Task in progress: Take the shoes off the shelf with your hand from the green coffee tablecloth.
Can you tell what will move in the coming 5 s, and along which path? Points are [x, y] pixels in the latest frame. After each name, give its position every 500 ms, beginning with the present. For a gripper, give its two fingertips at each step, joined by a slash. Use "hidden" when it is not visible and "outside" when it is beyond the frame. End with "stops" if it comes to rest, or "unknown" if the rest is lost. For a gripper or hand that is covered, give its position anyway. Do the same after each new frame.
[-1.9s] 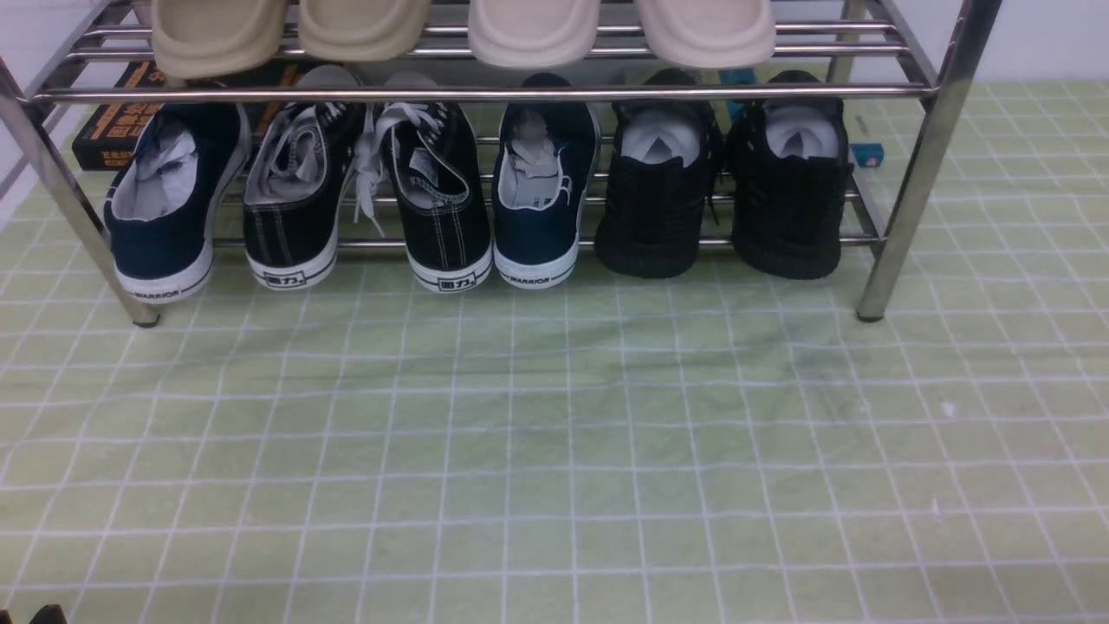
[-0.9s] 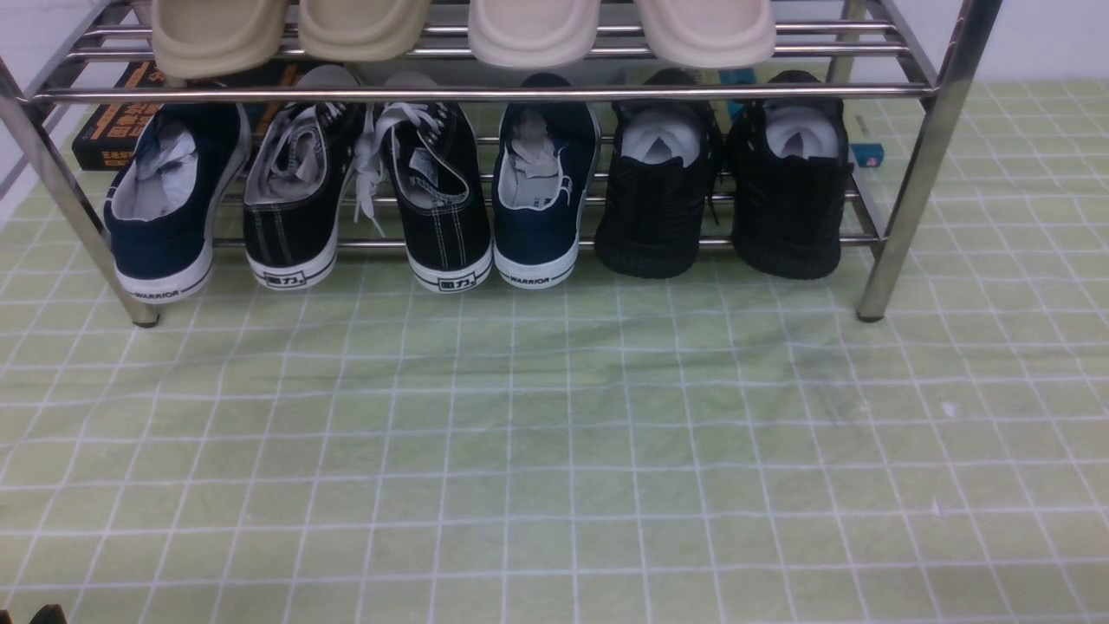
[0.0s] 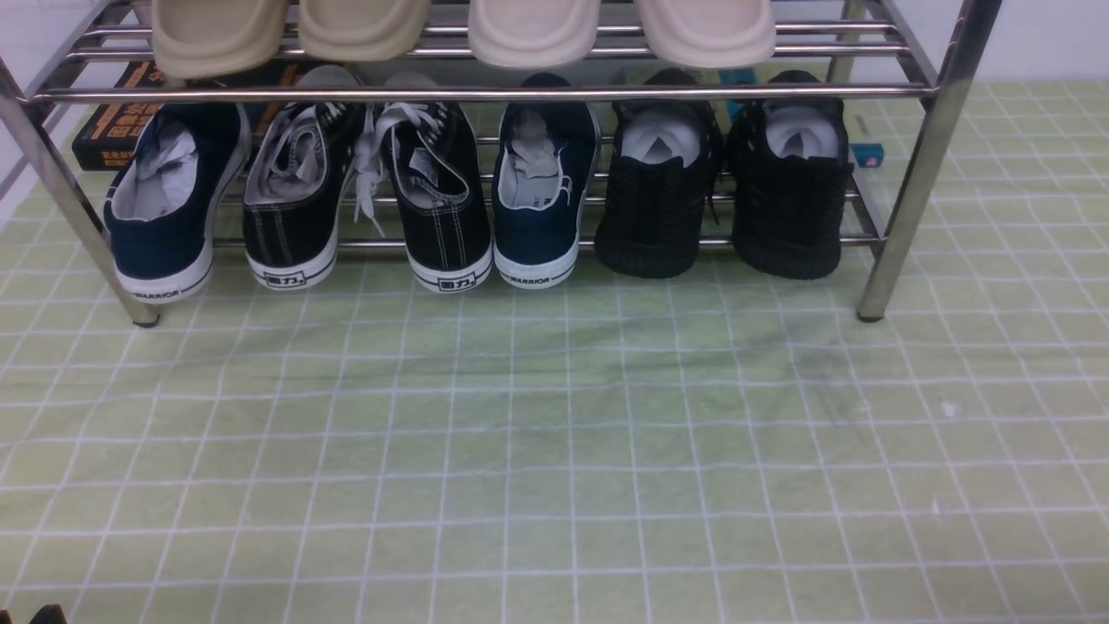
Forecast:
black knit sneaker: [788, 177] [788, 177] [788, 177] [788, 177] [788, 177] [788, 177] [788, 177] [811, 206] [829, 297] [692, 424] [597, 433]
robot's right gripper: outside outside [947, 467]/[948, 467] [872, 368]/[878, 366] [771, 236]/[830, 224] [752, 181]/[817, 155] [738, 186]/[799, 158] [788, 190]/[793, 187] [873, 264]/[876, 262] [715, 379]/[718, 376] [605, 375]/[607, 372]

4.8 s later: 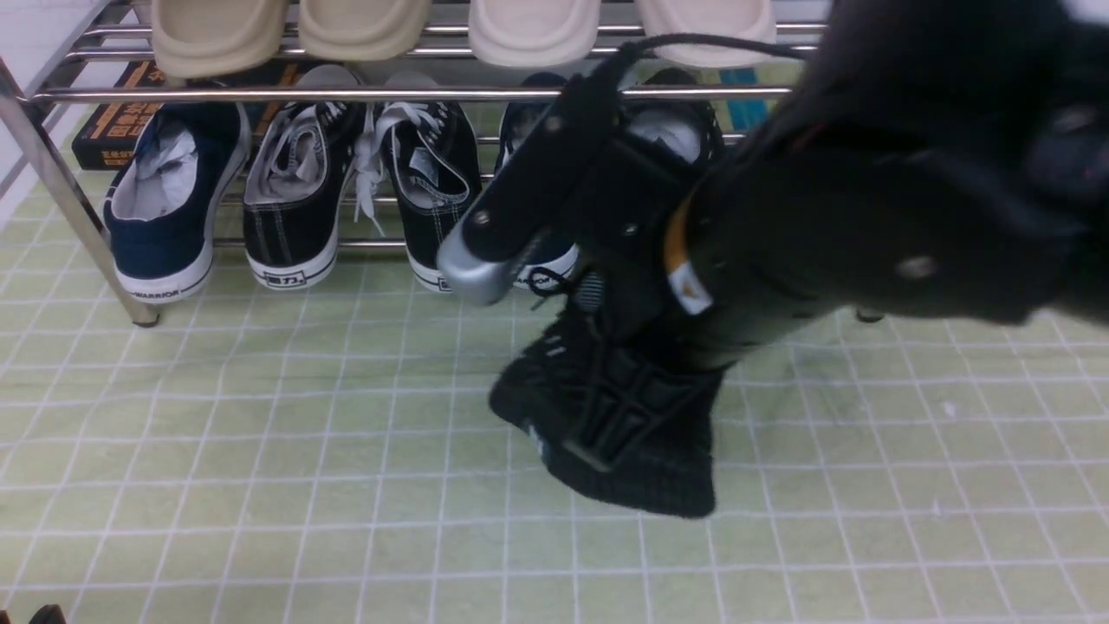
black knit sneaker: [610, 395] [577, 491] [567, 504] stops
black knit sneaker: [659, 177] [659, 177] [659, 177] [659, 177] [659, 177] [659, 177] [659, 177] [666, 183] [679, 192] [751, 321] [779, 384]
robot's right gripper: [626, 350]/[629, 346] [562, 510]/[565, 507] outside/[521, 622] outside [577, 345]/[586, 340] [608, 214]/[647, 202] [568, 186]/[627, 162] [603, 179]/[659, 160] [669, 202]/[674, 200] [741, 237]/[746, 235] [795, 338]/[800, 334]

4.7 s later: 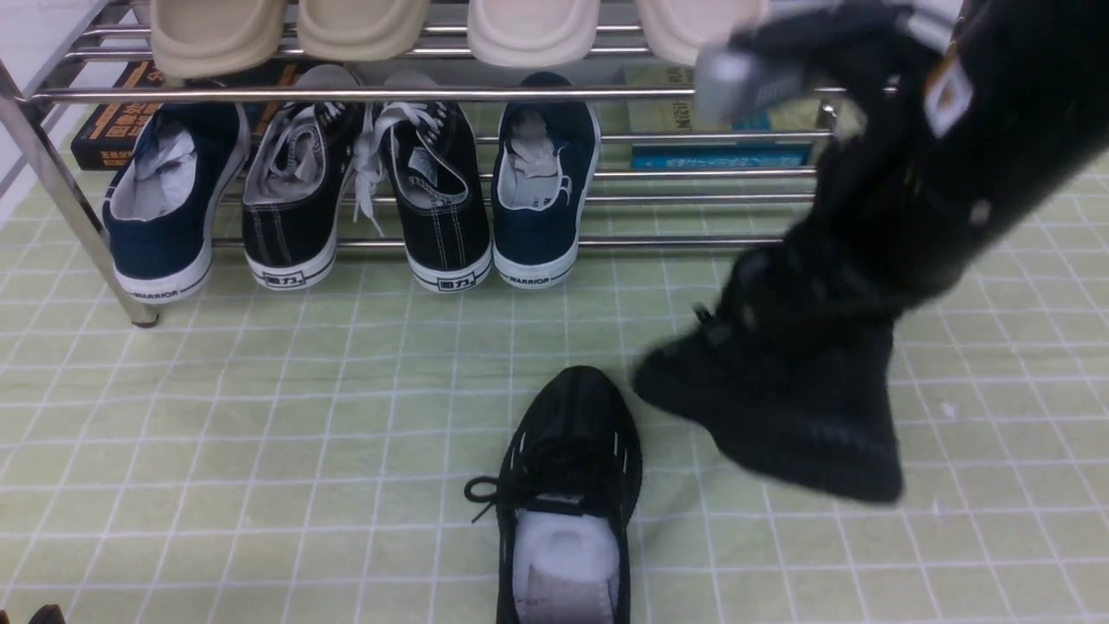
black knit sneaker: [785, 381] [775, 387] [745, 465] [722, 513] [716, 521] stops
robot's right gripper: [779, 344]/[784, 341] [772, 325]/[777, 321] [708, 488]/[713, 484] [657, 584]/[668, 576] [616, 611]/[682, 560] [775, 386]/[808, 366] outside [1024, 485]/[1024, 485] [1019, 484]/[1021, 483] [1101, 559]/[1105, 557] outside

